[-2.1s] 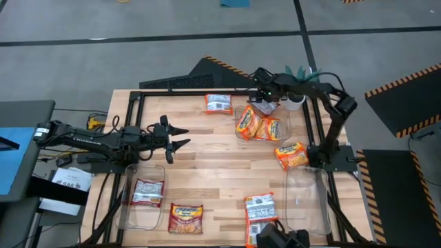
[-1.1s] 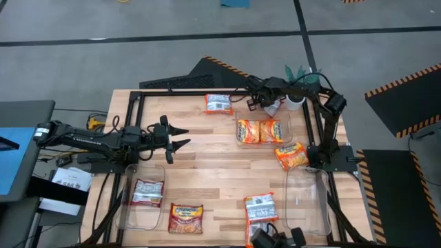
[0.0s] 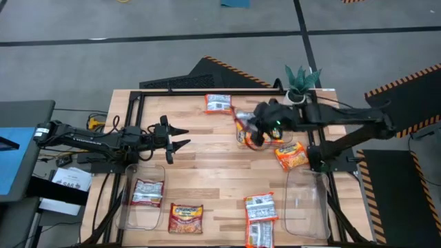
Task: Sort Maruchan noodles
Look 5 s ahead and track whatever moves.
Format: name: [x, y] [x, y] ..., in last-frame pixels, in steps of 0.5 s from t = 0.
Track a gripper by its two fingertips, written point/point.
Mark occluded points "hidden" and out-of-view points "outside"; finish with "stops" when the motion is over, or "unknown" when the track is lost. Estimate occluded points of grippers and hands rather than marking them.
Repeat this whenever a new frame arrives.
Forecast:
dark red noodle packet: [245, 121] [212, 147] [178, 174] [161, 190] [168, 191] [175, 191] stops
robot's left gripper: [189, 131]/[191, 139] [183, 130]/[184, 138] [176, 127]/[177, 136] [176, 127]/[177, 136] [177, 128]/[177, 136] [177, 130]/[178, 138] [178, 131]/[179, 139] [199, 157]/[197, 166] [185, 187]/[182, 195] [178, 206]/[174, 213] [171, 196]/[167, 203]
robot's right gripper: [247, 121]/[247, 121] [213, 153]/[213, 153] [175, 182]/[175, 182] [158, 189]/[157, 188] [159, 191]/[155, 183] [195, 181]/[192, 170] [223, 170]/[222, 159] [234, 162]/[236, 150] [233, 160]/[235, 149] stops

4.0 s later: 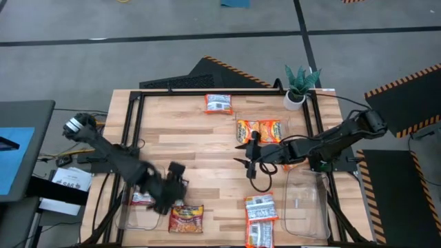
dark red noodle packet: [175, 191] [176, 190] [178, 189] [179, 187] [181, 186] [181, 186] [182, 185] [189, 184] [195, 183] stops
dark red noodle packet: [147, 193] [149, 191] [150, 189] [151, 184] [153, 176] stops
clear plastic container: [141, 197] [142, 195] [143, 193] [144, 188] [145, 179] stops
robot's left gripper: [185, 187]/[182, 195] [178, 206]/[174, 213] [171, 196]/[167, 203] [174, 191]/[171, 196] [181, 191]/[179, 194] [185, 189]/[181, 195] [188, 181]/[182, 190] [191, 181]/[190, 182] [196, 174]/[196, 174] [194, 178]/[193, 180] [197, 178]/[196, 192]

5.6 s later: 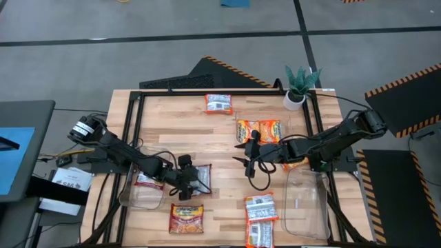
dark red noodle packet: [199, 180] [198, 169] [198, 171] [195, 172] [192, 172] [189, 173] [189, 173] [189, 173] [180, 180] [171, 180] [163, 178]
robot's left gripper: [195, 170]/[196, 185] [195, 169]/[195, 169] [199, 167]/[199, 167] [185, 156]/[185, 156] [178, 148]/[178, 148] [178, 158]/[178, 158] [163, 154]/[163, 154] [161, 152]/[161, 152] [158, 154]/[158, 154] stops
robot's right gripper: [232, 158]/[234, 147] [232, 158]/[234, 147] [232, 158]/[234, 147] [232, 158]/[234, 147] [216, 163]/[217, 153] [193, 176]/[192, 165] [190, 176]/[190, 166] [195, 169]/[195, 169] [183, 175]/[183, 175] [167, 170]/[167, 170] [156, 172]/[156, 172]

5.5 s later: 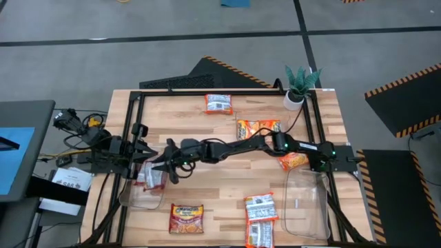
dark red noodle packet: [186, 218] [186, 218] [186, 218] [186, 218] [186, 218] [187, 212] [196, 180] [203, 155] stops
robot's left gripper: [157, 154]/[157, 154] [159, 155]/[159, 155] [159, 156]/[159, 156] [160, 154]/[160, 154] [161, 155]/[161, 155] [161, 155]/[161, 155] [162, 155]/[162, 155] [163, 155]/[163, 155] [163, 154]/[163, 154] [169, 157]/[169, 157] [172, 142]/[173, 146]
robot's right gripper: [152, 169]/[152, 163] [192, 175]/[190, 164] [212, 202]/[208, 190] [203, 220]/[202, 218] [189, 223]/[189, 223] [195, 201]/[195, 201] [206, 169]/[206, 169] [216, 163]/[215, 162] [208, 157]/[208, 155] [203, 151]/[207, 143] [202, 149]/[208, 141]

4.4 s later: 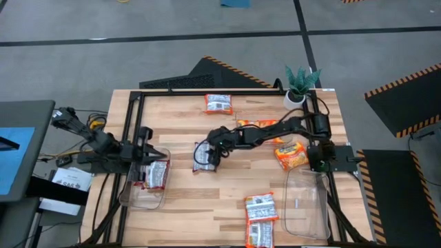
dark red noodle packet: [205, 157] [205, 157] [205, 157] [203, 158] [190, 166] [168, 179] [151, 186] [147, 188] stops
robot's left gripper: [167, 156]/[167, 156] [172, 143]/[172, 145] [171, 138]/[173, 148] [171, 137]/[173, 147] [166, 134]/[167, 144] [164, 133]/[166, 143] [165, 133]/[167, 144] stops
robot's right gripper: [204, 153]/[207, 145] [203, 148]/[210, 140] [201, 152]/[208, 144] [208, 150]/[208, 150] [185, 158]/[185, 158] [167, 165]/[167, 165] [147, 175]/[147, 175] [148, 182]/[146, 171] [184, 177]/[181, 166] [211, 159]/[213, 147] [206, 109]/[213, 102]

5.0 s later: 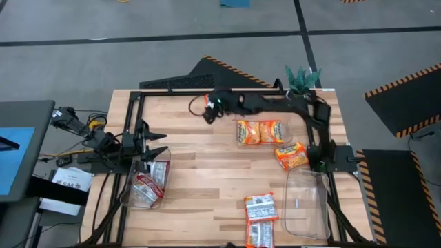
red-orange and white noodle packet: [218, 103] [218, 103] [219, 105] [221, 105] [222, 106] [223, 108] [224, 108] [224, 108] [224, 108] [224, 107] [222, 112]
robot's left gripper: [166, 136]/[167, 146] [167, 137]/[168, 147] [167, 137]/[168, 147] [167, 137]/[168, 147] [167, 137]/[168, 147] [167, 137]/[168, 148] [167, 137]/[168, 148] [168, 138]/[169, 148] [168, 137]/[169, 148] [167, 137]/[168, 148] [174, 141]/[175, 151]
robot's right gripper: [206, 109]/[213, 102] [213, 110]/[220, 103] [217, 115]/[224, 108] [222, 114]/[224, 109] [228, 113]/[228, 110] [235, 110]/[235, 110] [219, 101]/[219, 101] [220, 109]/[221, 107] [223, 108]/[223, 108] [220, 118]/[220, 118] [227, 128]/[227, 127]

